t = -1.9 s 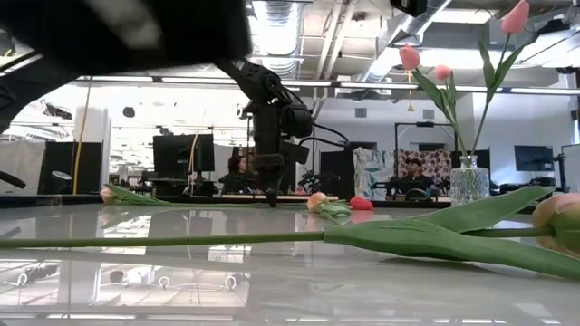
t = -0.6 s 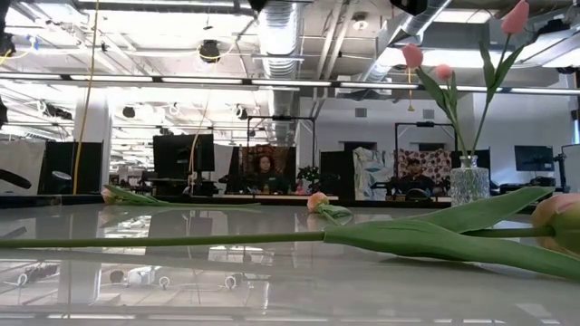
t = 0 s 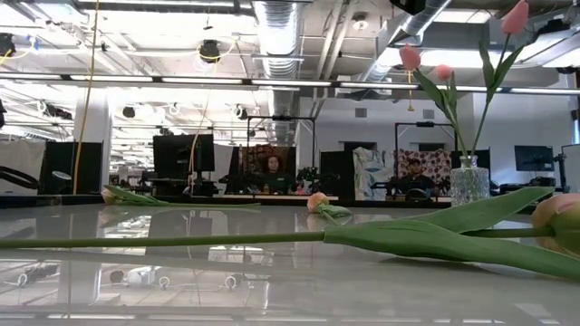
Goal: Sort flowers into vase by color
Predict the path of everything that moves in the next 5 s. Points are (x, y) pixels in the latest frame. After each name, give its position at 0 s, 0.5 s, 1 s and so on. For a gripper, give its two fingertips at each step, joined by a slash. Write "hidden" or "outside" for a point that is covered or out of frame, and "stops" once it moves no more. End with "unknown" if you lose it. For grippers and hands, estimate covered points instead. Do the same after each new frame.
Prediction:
robot's right gripper: outside outside outside outside outside/(345, 5) outside/(343, 9) outside/(337, 23) outside/(338, 22) outside/(338, 23) outside/(337, 22) outside/(339, 11)

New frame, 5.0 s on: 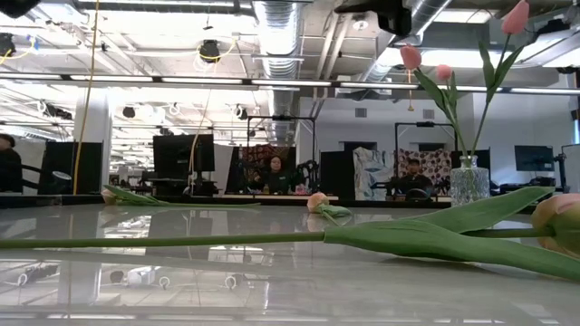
peach tulip: (328, 208) (328, 208) (328, 208) (328, 208) (328, 208) (334, 127) (339, 45) hidden hidden hidden hidden
robot's left gripper: outside outside outside (197, 38)/(195, 28) (179, 58)/(178, 46) (175, 51)/(174, 39) (176, 52)/(175, 41) (189, 48)/(189, 37) (195, 51)/(196, 40) stops
robot's right gripper: outside/(339, 11) (308, 11)/(329, 43) (305, 145)/(344, 156) (303, 194)/(344, 199) (310, 220)/(339, 222) (317, 202)/(320, 203) (331, 60)/(331, 60) outside outside outside outside

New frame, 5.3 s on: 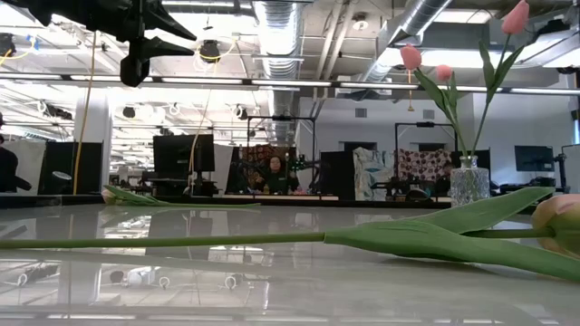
robot's left gripper: (195, 53)/(197, 42) (195, 53)/(197, 42) (195, 53)/(197, 42) (194, 53)/(197, 42) (194, 52)/(196, 40) (193, 45)/(194, 33) (190, 36)/(188, 24) (184, 37)/(181, 24) (178, 40)/(174, 27) (175, 44)/(172, 31) (174, 45)/(171, 33)

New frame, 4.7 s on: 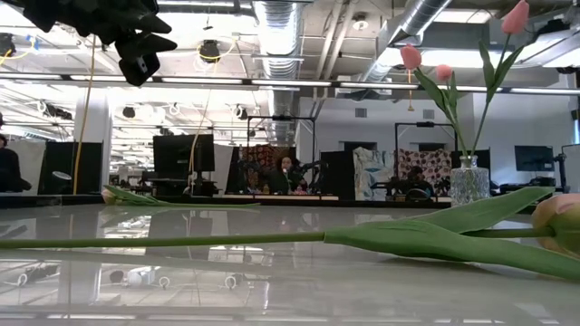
pale pink tulip: (159, 199) (159, 199) (159, 199) (159, 199) (159, 199) (159, 199) (159, 199) (155, 185) (168, 123) (186, 50) (197, 6)
robot's left gripper: (174, 45)/(171, 33) (174, 43)/(169, 30) (170, 28)/(168, 17) (175, 152)/(173, 151) (178, 194)/(174, 196) (172, 204)/(168, 206) (169, 210)/(167, 211) (169, 193)/(169, 193) (206, 96)/(206, 96) (226, 15)/(226, 15) outside

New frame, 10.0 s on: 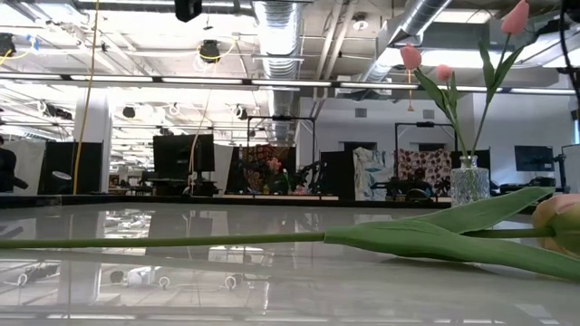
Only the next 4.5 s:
robot's left gripper: outside (244, 1)/outside (243, 3)/outside (242, 4)/outside (242, 3)/outside (242, 4)/outside (242, 4)/outside (242, 5)/outside (242, 6)/outside outside

